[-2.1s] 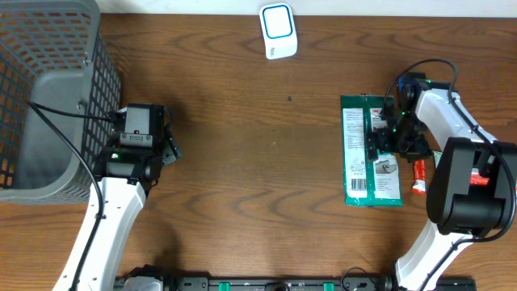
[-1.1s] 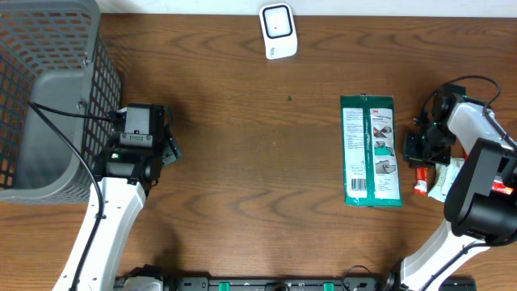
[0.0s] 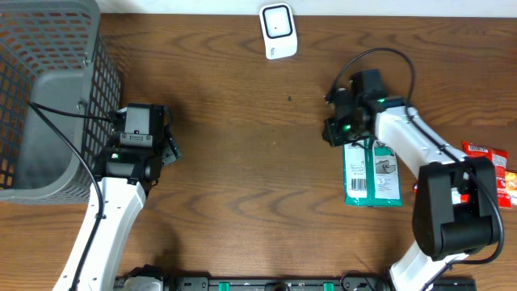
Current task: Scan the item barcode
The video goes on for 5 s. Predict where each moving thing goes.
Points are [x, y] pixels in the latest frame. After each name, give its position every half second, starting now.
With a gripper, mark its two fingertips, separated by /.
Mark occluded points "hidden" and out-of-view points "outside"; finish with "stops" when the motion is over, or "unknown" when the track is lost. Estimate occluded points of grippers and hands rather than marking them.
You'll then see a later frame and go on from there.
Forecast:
green 3M package: [371, 150] [371, 150] [384, 154] [392, 157] stops
robot's right gripper: [324, 136]/[328, 135] [332, 135]/[335, 135] [355, 145]/[356, 145] [357, 149]/[360, 149] [331, 146]/[365, 139] [330, 147]/[364, 140] [330, 147]/[364, 140] [330, 146]/[364, 139] [326, 125]/[364, 113] [351, 118]/[399, 102] [386, 176]/[443, 157]

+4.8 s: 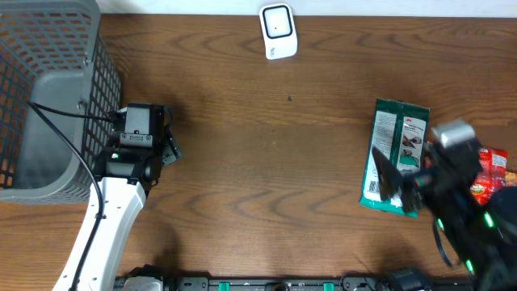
robot's left gripper: [127, 159]/[161, 144] [127, 159]/[161, 144] [127, 159]/[161, 144] [127, 159]/[161, 144] [127, 159]/[161, 144] [127, 159]/[161, 144] [127, 159]/[161, 144] [127, 159]/[161, 144] [127, 159]/[161, 144] [127, 159]/[161, 144] [102, 157]/[140, 137]
robot's right gripper: [375, 146]/[430, 127] [390, 228]/[443, 208] [396, 248]/[450, 233] [415, 231]/[478, 221] [409, 169]/[471, 163] [389, 157]/[444, 153] [364, 168]/[409, 163] stops

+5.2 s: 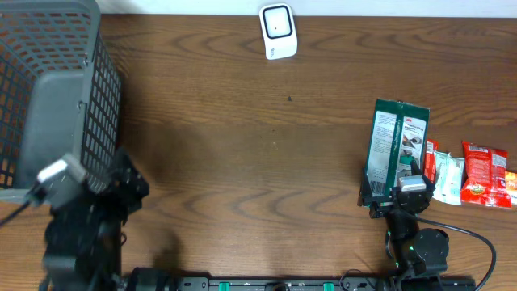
robot's left gripper: [85, 171]/[123, 149] [56, 229]/[92, 207] [52, 207]/[86, 188] [70, 161]/[104, 158] [100, 157]/[130, 150] [123, 170]/[152, 158] [136, 165]/[172, 163] stops

